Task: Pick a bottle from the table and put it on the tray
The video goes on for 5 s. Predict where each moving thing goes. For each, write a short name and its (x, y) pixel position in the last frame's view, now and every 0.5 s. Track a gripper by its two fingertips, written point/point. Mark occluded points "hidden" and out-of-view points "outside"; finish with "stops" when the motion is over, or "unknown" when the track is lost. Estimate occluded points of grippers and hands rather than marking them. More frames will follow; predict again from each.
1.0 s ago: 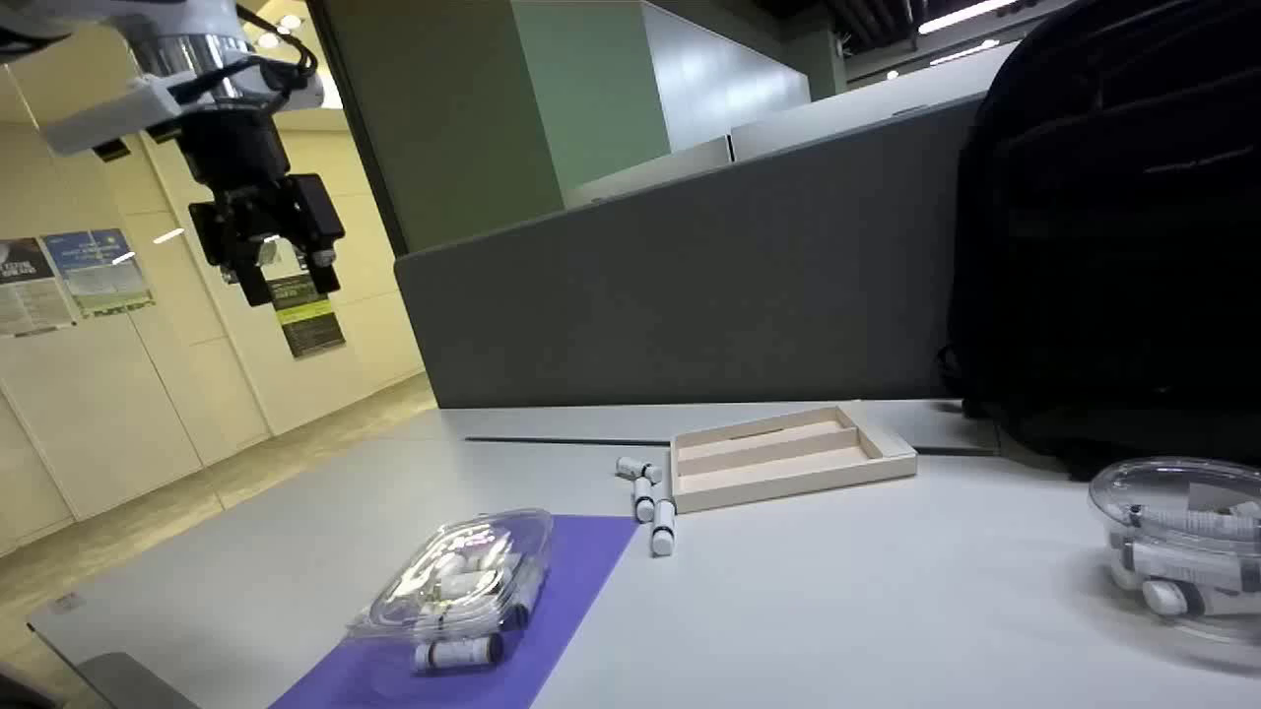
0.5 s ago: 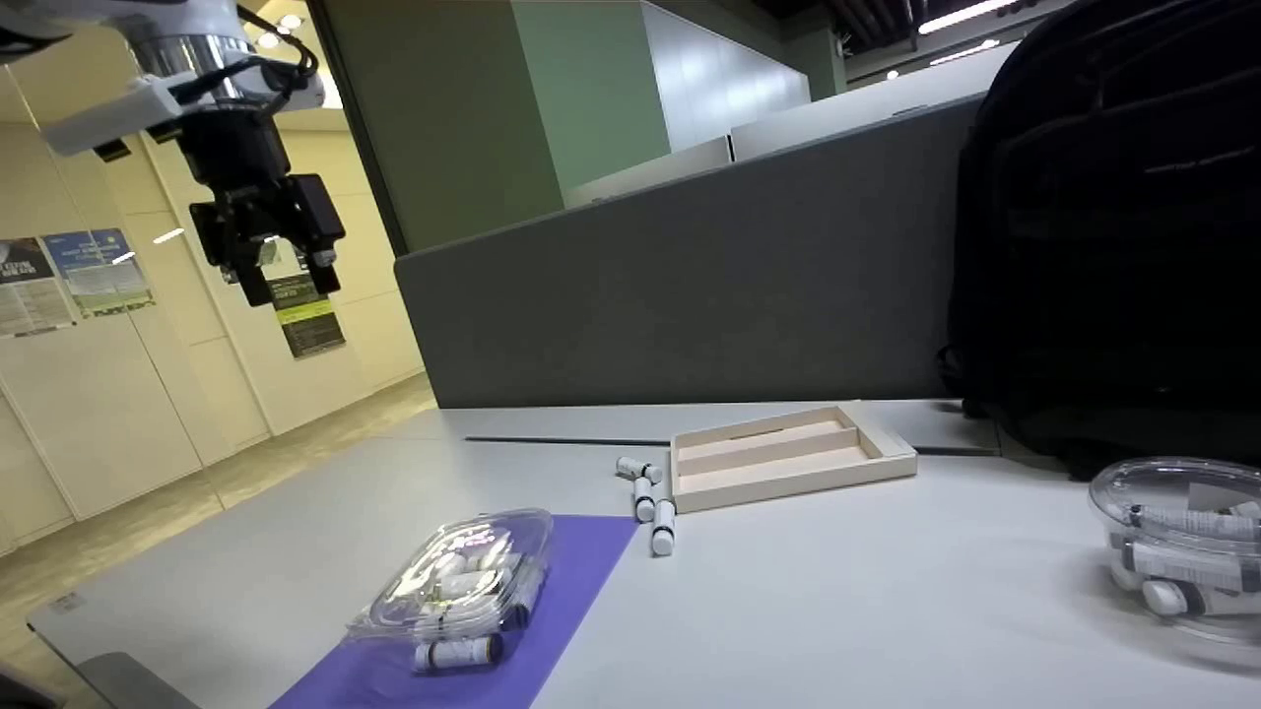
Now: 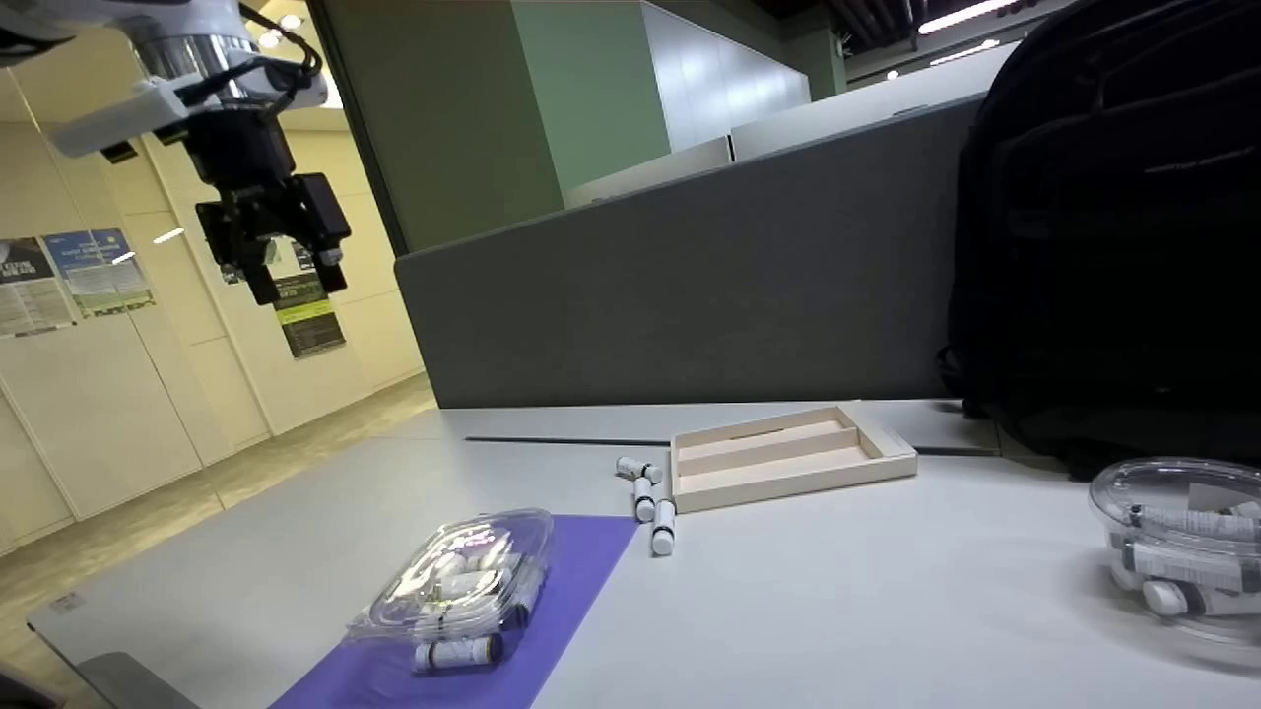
small white bottle with dark cap: (662, 528) (662, 528) (662, 528) (662, 528) (662, 528) (662, 528) (663, 527) (665, 526) (673, 522) (671, 495) (689, 449)
gripper: (336, 288)/(274, 299) (456, 295)/(398, 301) (584, 362)/(521, 363) (602, 401)/(537, 400) (659, 402)/(586, 416) (704, 450)/(628, 464) (707, 492)/(632, 504) (714, 512)/(646, 523) (698, 526)/(669, 531) (687, 507)/(666, 512) (704, 443)/(684, 448)

